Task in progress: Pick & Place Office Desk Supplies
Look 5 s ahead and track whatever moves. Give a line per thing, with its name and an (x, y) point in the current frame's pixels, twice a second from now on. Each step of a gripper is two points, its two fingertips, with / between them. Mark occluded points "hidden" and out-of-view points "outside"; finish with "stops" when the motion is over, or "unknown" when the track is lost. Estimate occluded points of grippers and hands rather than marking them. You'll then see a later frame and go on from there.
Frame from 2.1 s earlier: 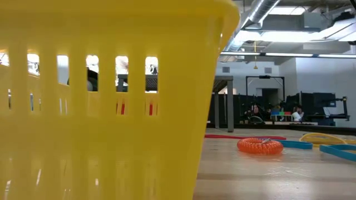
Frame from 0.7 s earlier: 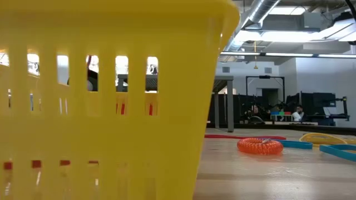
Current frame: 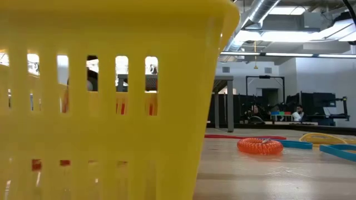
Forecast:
red rubber band: (83, 114) (92, 117) (93, 119) (84, 124) (80, 146) (78, 178) stops
right gripper: (96, 57)/(101, 57) (118, 51)/(123, 51) (123, 50)/(128, 50) (107, 64)/(113, 64) (104, 80)/(119, 79) (108, 81)/(140, 78) outside outside outside outside outside

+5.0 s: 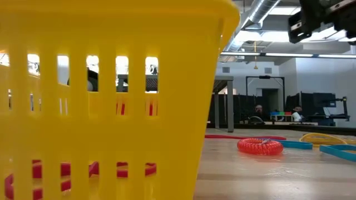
left gripper: outside outside outside (69, 75)/(85, 68) (59, 86)/(78, 81) (47, 94)/(72, 92) (40, 101)/(65, 98) (35, 106)/(59, 103) (33, 111)/(56, 109) (31, 117)/(53, 114) (31, 118)/(53, 115)
right gripper: outside outside outside (260, 52)/(274, 36) (260, 53)/(274, 38) (266, 53)/(283, 38) (272, 50)/(289, 34) (272, 50)/(290, 34) (272, 52)/(291, 36) (272, 54)/(291, 38) (272, 54)/(291, 40)

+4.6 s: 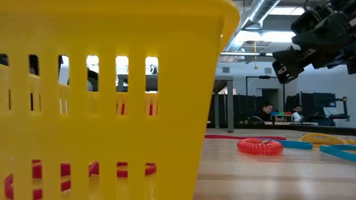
left gripper: (31, 118)/(53, 115) (31, 118)/(53, 115) (31, 118)/(53, 115) (32, 116)/(53, 113) (39, 105)/(56, 103) (46, 95)/(59, 92) (50, 87)/(61, 84) (49, 82)/(61, 79) outside outside outside
right gripper: (272, 54)/(291, 39) (272, 54)/(291, 40) (272, 55)/(291, 40) (273, 55)/(291, 41) (272, 55)/(291, 40) (272, 54)/(291, 39) (272, 54)/(291, 39) (272, 53)/(291, 38) (272, 53)/(291, 38) (274, 44)/(294, 31) (277, 22)/(299, 14)

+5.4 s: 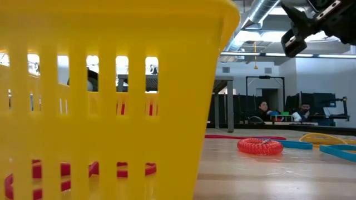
yellow crayon box: hidden hidden hidden hidden hidden hidden hidden hidden hidden (78, 96) (77, 82)
left gripper: outside outside outside (19, 92)/(47, 89) (25, 114)/(53, 108) (38, 120)/(69, 118) (50, 125)/(81, 122) (53, 126)/(78, 123) (55, 127)/(76, 124) (62, 98)/(80, 96) (67, 64)/(83, 62)
right gripper: (280, 4)/(303, 0) (276, 23)/(296, 5) (273, 36)/(293, 14) (273, 46)/(291, 26) (271, 46)/(291, 27) (265, 50)/(283, 33) (265, 51)/(284, 35) (265, 51)/(284, 35) (265, 51)/(284, 35) (265, 51)/(283, 35) (261, 48)/(279, 32)

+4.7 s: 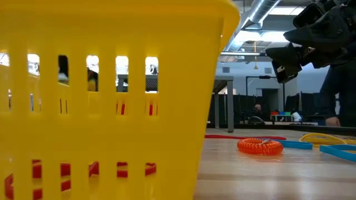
yellow crayon box: (78, 96) (77, 72) (101, 65) (132, 65) (156, 69) (168, 72) (172, 72) hidden hidden hidden hidden
left gripper: (67, 81)/(83, 78) (67, 53)/(83, 51) (91, 49)/(107, 47) (122, 51)/(137, 49) (147, 57)/(160, 55) (160, 63)/(172, 59) (162, 69)/(177, 62) (158, 75)/(180, 63) (158, 71)/(178, 58) outside outside
right gripper: (265, 51)/(283, 34) (259, 47)/(276, 30) (253, 38)/(269, 20) (244, 40)/(257, 23) (238, 52)/(248, 38) (236, 62)/(245, 49) (237, 63)/(246, 50) stops

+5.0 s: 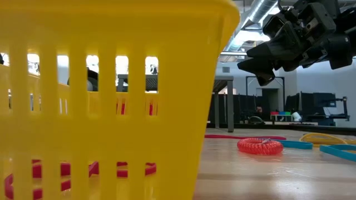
left gripper: outside outside outside outside outside outside (67, 112)/(83, 103) (66, 119)/(83, 112) (66, 123)/(83, 118) (66, 124)/(82, 119) (67, 124)/(81, 120)
right gripper: (237, 65)/(246, 53) (237, 51)/(247, 36) (241, 36)/(253, 19) (246, 28)/(263, 9) (248, 30)/(264, 10) (249, 31)/(265, 11) stops

